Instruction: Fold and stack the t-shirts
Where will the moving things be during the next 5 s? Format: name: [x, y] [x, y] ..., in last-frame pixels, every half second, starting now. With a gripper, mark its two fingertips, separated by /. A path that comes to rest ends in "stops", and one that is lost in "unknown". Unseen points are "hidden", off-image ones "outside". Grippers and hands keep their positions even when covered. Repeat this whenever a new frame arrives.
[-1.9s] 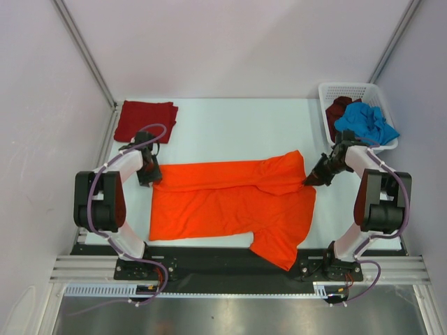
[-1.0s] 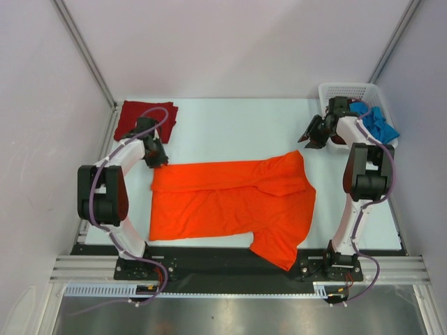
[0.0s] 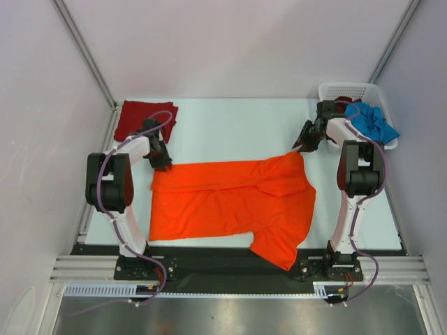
robot's right gripper: [294, 148]/[298, 151] [294, 148]/[298, 151] [296, 150]/[297, 151] [302, 155]/[302, 155] [308, 159]/[308, 159] [303, 162]/[316, 166] [303, 173]/[313, 177] [299, 183]/[307, 187] [301, 186]/[303, 187] [303, 185]/[303, 185] [301, 200]/[301, 200]

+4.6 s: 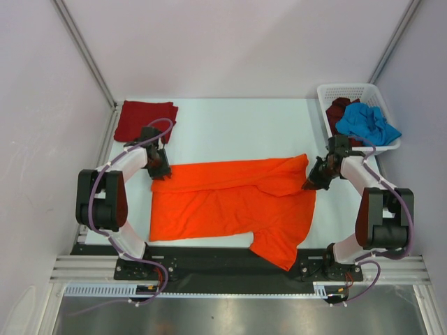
robot's right gripper: [303, 188]/[303, 188] [300, 201]/[300, 201] [296, 192]/[305, 195] [273, 188]/[280, 188] [265, 193]/[274, 190] [271, 191]/[271, 191] [275, 176]/[275, 176] [270, 171]/[279, 170] [267, 183]/[273, 181] [275, 184]/[275, 184] [270, 187]/[270, 187]

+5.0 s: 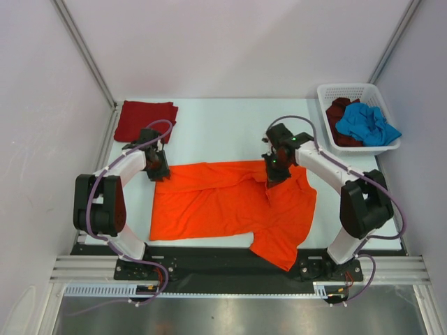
robot's right gripper: [269, 187]/[269, 187] [276, 180]/[280, 180] [272, 181]/[274, 181] [272, 187]/[275, 186] [270, 186]/[276, 184] [267, 184]/[269, 183] [267, 187]/[269, 186] [268, 187]/[270, 186] [270, 186]/[270, 186] [256, 204]/[256, 204] [267, 177]/[277, 178]

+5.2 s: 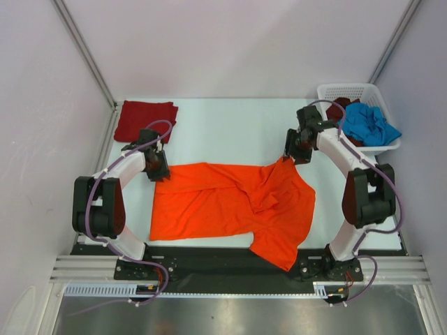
robot's right gripper: [283, 161]/[294, 163] [284, 156]/[290, 157] [300, 152]/[300, 152] [299, 152]/[310, 155] [286, 189]/[286, 190] [274, 199]/[276, 201] [272, 202]/[277, 204] [273, 202]/[276, 203] [276, 197]/[276, 197] [294, 199]/[294, 199] [296, 209]/[303, 211]

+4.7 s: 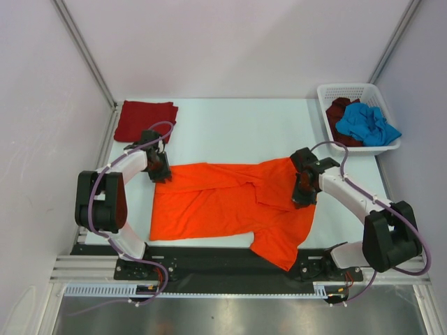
robot's left gripper: [166, 181]/[171, 180] [165, 181]/[171, 179] [166, 173]/[171, 171] [166, 173]/[169, 172] [164, 177]/[167, 176] [164, 177]/[166, 177] [157, 171]/[165, 169] [161, 188]/[164, 187] [161, 193]/[163, 192] [157, 171]/[165, 168] [164, 179]/[169, 178]
robot's right gripper: [297, 207]/[297, 207] [297, 182]/[308, 186] [300, 155]/[308, 159] [297, 152]/[303, 154] [298, 155]/[300, 156] [309, 156]/[309, 156] [308, 154]/[318, 158] [285, 193]/[285, 193] [293, 207]/[293, 207] [282, 161]/[295, 163] [283, 164]/[295, 166]

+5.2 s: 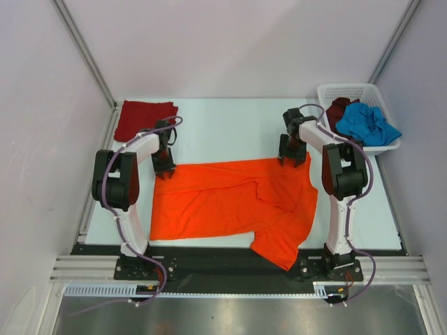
orange t-shirt: [242, 203] [241, 195] [239, 187] [239, 184] stops
robot's left gripper: [164, 178]/[169, 177] [164, 169]/[169, 168] [155, 148]/[168, 144] [143, 194]/[155, 187] [147, 209]/[157, 203] [148, 209]/[158, 203] [148, 209]/[158, 203] [147, 218]/[157, 210] [146, 221]/[154, 213] [147, 218]/[153, 213] [153, 214]/[153, 214]
robot's right gripper: [283, 165]/[295, 166] [280, 155]/[292, 157] [278, 133]/[298, 135] [278, 193]/[292, 194] [283, 241]/[295, 244] [281, 235]/[289, 238] [281, 240]/[288, 242] [288, 237]/[288, 237] [290, 234]/[290, 234] [291, 236]/[291, 236] [294, 235]/[294, 235]

